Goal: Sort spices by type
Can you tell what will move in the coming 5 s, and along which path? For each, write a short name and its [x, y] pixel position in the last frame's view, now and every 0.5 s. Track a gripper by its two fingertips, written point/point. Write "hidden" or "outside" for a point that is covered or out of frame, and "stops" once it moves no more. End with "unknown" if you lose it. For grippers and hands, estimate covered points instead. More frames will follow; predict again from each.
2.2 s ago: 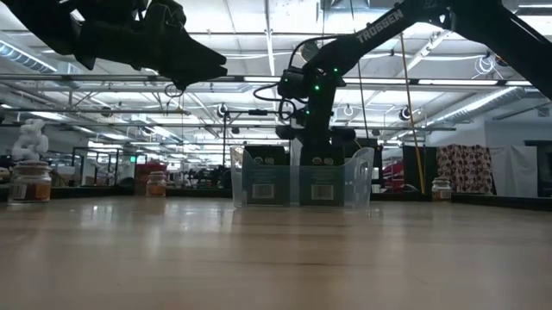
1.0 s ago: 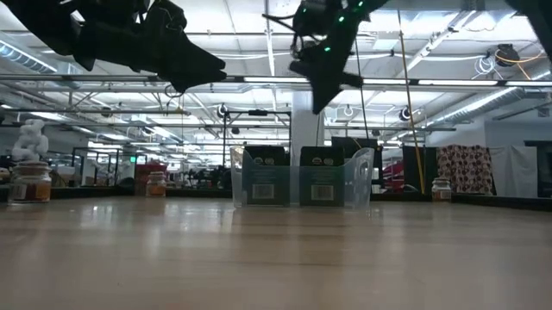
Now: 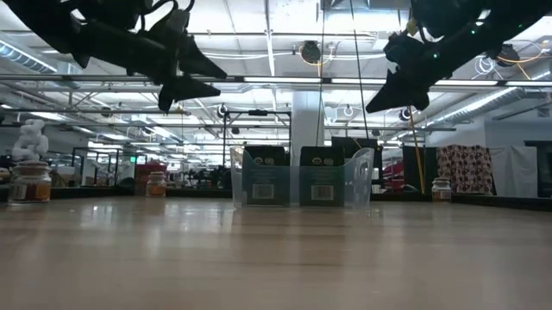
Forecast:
robot's left gripper: [223, 93]/[229, 77] [207, 78]/[216, 68] [178, 105]/[181, 101] [157, 66]/[145, 48] [123, 40]/[98, 11] [83, 38]/outside outside outside outside outside outside
robot's right gripper: [366, 109]/[366, 109] [358, 104]/[358, 104] [343, 62]/[343, 63] [340, 53]/[341, 56] [337, 31]/[337, 40] [340, 41]/[340, 50] stops

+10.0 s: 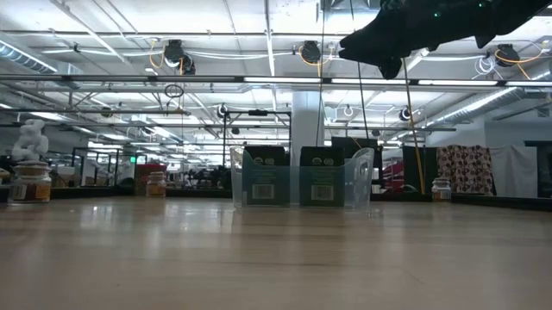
red spice box: hidden hidden [200, 80] [229, 92] [277, 113] [293, 133] [287, 150] [280, 154] [279, 154] [281, 154] [281, 162]
robot's left gripper: outside outside [144, 61]/[123, 54] [241, 74]/[248, 69] [274, 102]/[288, 93] [288, 134]/[304, 125] [281, 147]/[297, 139] [267, 153]/[285, 147] [266, 154]/[284, 147] [276, 153]/[293, 145] [282, 163]/[300, 154]
robot's right gripper: [341, 44]/[340, 52] [341, 44]/[340, 52] [345, 61]/[345, 68] [346, 78]/[348, 81] [351, 91]/[354, 93] [352, 94]/[355, 96] [353, 96]/[356, 98] stops

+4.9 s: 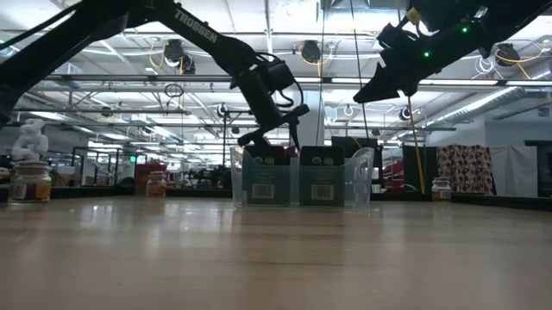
robot's left gripper: [282, 160]/[299, 152] [281, 165]/[300, 156] [283, 165]/[304, 153] [281, 158]/[300, 149] [284, 157]/[284, 157] [282, 159]/[282, 159] [281, 168]/[281, 168] [289, 168]/[289, 168] [293, 167]/[293, 167] [292, 161]/[292, 161] [302, 163]/[303, 163]

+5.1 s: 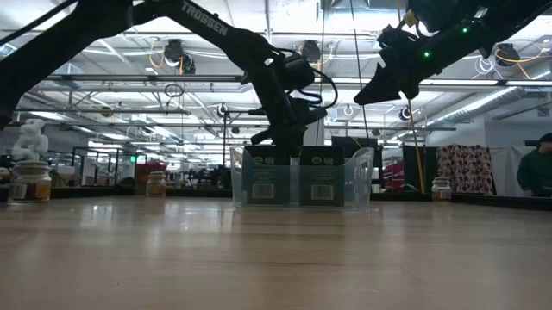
robot's left gripper: [303, 164]/[303, 164] [304, 168]/[304, 168] [304, 167]/[304, 167] [310, 163]/[310, 162] [295, 158]/[295, 158] [287, 159]/[287, 159] [290, 170]/[290, 170] [296, 171]/[296, 171] [287, 128]/[287, 128] [222, 74]/[222, 74] [164, 105]/[164, 105]

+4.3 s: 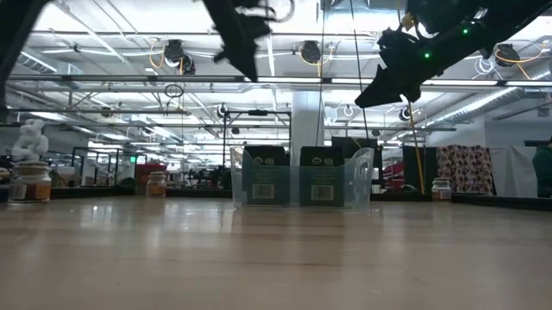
robot's left gripper: [257, 84]/[257, 84] [177, 98]/[177, 98] [167, 112]/[167, 112] [170, 136]/[169, 136] [169, 137]/[164, 140] [175, 136]/[174, 136] [171, 149]/[164, 149] [174, 148]/[166, 149] [171, 148]/[165, 150] [171, 148]/[162, 150] [163, 162]/[153, 163]
robot's right gripper: [356, 102]/[359, 104] [354, 100]/[358, 102] [354, 100]/[358, 105] [354, 101]/[358, 105] [357, 105]/[361, 110] [358, 107]/[362, 111] stops

